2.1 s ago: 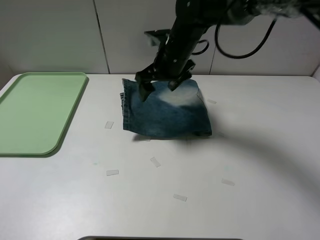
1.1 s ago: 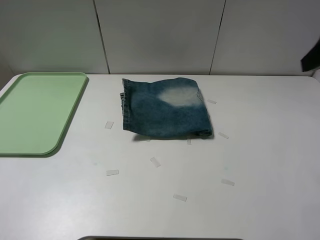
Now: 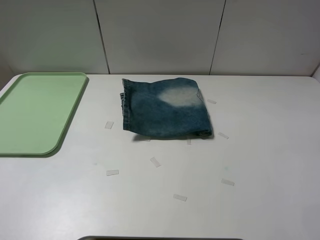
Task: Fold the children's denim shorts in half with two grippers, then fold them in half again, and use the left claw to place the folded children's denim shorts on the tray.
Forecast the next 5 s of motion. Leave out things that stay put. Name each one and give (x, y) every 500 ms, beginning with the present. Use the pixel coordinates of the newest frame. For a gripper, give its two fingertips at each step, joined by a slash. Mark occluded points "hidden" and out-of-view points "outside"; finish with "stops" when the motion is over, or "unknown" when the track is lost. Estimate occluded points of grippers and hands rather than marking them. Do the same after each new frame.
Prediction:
left gripper: outside outside outside outside outside outside outside outside outside (110, 85)/(87, 103) (123, 90)/(101, 106)

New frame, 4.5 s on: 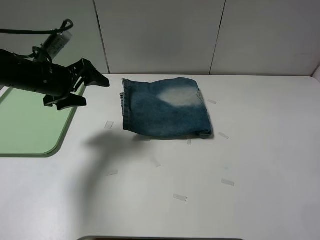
blue denim shorts: (166, 109) (166, 109) (166, 109) (166, 109) (167, 109) (168, 109) (163, 110) (123, 110) (83, 104) (47, 100) (25, 99)
left gripper: (109, 85)/(86, 103) (122, 89)/(100, 106) (136, 94)/(115, 109) (145, 98)/(126, 110) (147, 102)/(134, 109) (144, 104)/(141, 107) (141, 104)/(138, 106) (112, 93)/(109, 95) (75, 85)/(72, 86) (39, 78)/(36, 80) (15, 78)/(12, 79)

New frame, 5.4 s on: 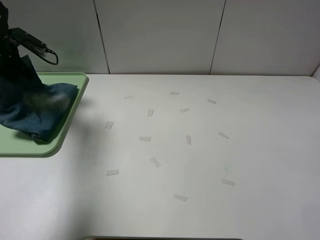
blue denim shorts: (29, 103) (29, 102) (29, 111) (29, 111) (29, 111) (29, 111) (29, 112) (28, 112) stops
left gripper: (22, 85)/(18, 86) (23, 83)/(17, 85) (28, 81)/(0, 78) (34, 88)/(2, 83) (40, 95)/(4, 87) (41, 100)/(4, 91) (41, 112)/(7, 104) (38, 116)/(7, 108) (22, 115)/(0, 108) (7, 115)/(0, 109) outside

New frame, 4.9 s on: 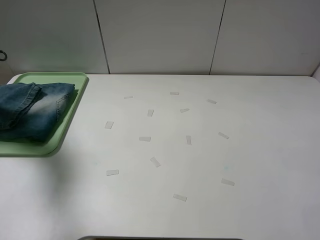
blue denim shorts: (26, 112) (26, 112) (26, 112) (26, 112) (26, 112) (26, 112) (22, 114) (18, 116) stops
left gripper: outside (3, 88)/(0, 84) (15, 99)/(0, 94) (23, 106)/(0, 101) (28, 106)/(0, 101) (28, 110)/(0, 105) (23, 119)/(0, 112) (7, 115)/(0, 110) outside (2, 94)/(0, 88) (17, 106)/(3, 99)

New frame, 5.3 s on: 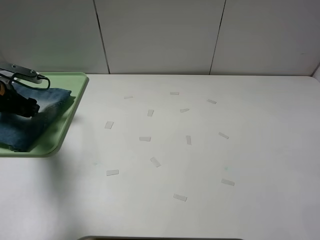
blue denim shorts: (17, 115) (17, 114) (20, 113) (22, 112) stops
left gripper: (30, 117)/(5, 109) (38, 118)/(15, 112) (43, 115)/(21, 111) (48, 112)/(26, 110) (35, 77)/(17, 75) (18, 35)/(5, 31) outside outside outside outside outside

